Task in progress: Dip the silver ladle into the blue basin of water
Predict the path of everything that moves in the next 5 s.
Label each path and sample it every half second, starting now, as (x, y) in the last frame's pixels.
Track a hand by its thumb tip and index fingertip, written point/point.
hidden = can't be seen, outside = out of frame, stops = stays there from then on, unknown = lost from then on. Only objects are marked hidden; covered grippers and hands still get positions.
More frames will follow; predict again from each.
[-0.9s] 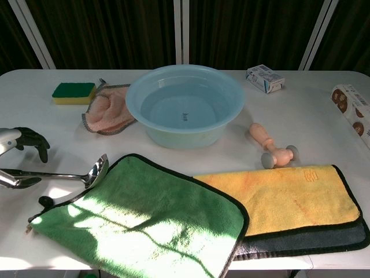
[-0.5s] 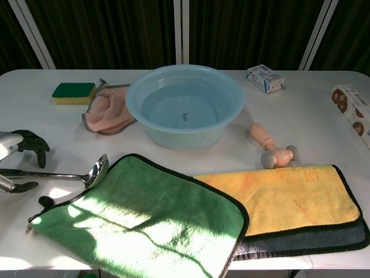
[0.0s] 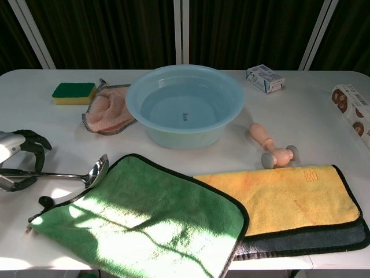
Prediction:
silver ladle: (62, 175) (64, 172) (64, 158) (64, 133) (69, 86) (106, 52) (134, 64) (143, 82) (149, 94) (157, 96) (162, 97)
five-fingered robot hand: (36, 179)/(38, 171) (36, 174)/(38, 168) (31, 154)/(33, 148) (26, 125)/(27, 119) (29, 77)/(30, 71) (68, 44)/(68, 37) (102, 53)/(104, 45) (115, 66)/(118, 57) (123, 75)/(126, 67) (129, 78)/(132, 70) (133, 79)/(136, 72)

